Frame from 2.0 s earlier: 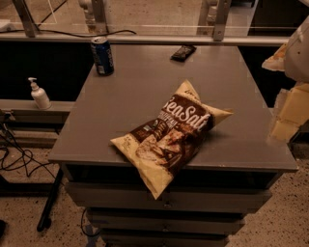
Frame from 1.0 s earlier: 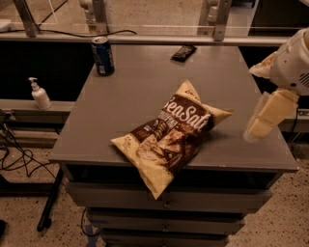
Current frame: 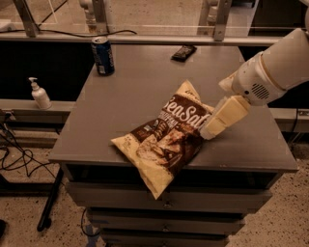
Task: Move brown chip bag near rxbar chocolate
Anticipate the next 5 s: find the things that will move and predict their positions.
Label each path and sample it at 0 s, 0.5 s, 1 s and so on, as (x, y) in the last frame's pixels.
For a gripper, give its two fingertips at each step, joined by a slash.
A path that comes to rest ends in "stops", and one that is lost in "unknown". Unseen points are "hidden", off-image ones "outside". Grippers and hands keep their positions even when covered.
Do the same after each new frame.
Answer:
brown chip bag: (169, 135) (169, 135) (168, 135) (173, 127) (179, 119) (184, 110) (189, 99) (200, 72) (211, 45) (220, 30) (224, 26)
robot gripper: (203, 137)/(220, 84) (191, 137)/(207, 93) (184, 132)/(194, 104) (189, 119)/(198, 98) (195, 106)/(202, 93) (199, 94)/(206, 85) (202, 84)/(209, 75) (213, 58)/(219, 49) (224, 32)/(230, 23) (233, 16)/(237, 8) (232, 13)/(237, 6)

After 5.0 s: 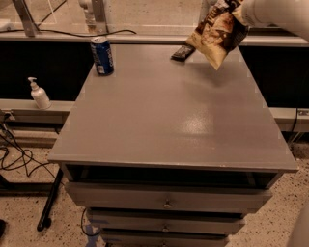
brown chip bag: (224, 26) (223, 30) (228, 33) (232, 40) (226, 46) (220, 49) (217, 52) stops
robot gripper: (232, 13)/(237, 6) (229, 18)/(233, 12) (235, 23)/(239, 17) (239, 31)/(242, 25) (234, 39)/(237, 33) (227, 42)/(231, 36) (224, 43)/(227, 37) (218, 44)/(224, 36) (210, 49)/(219, 34) (209, 52)/(220, 34) (223, 50)/(233, 36)

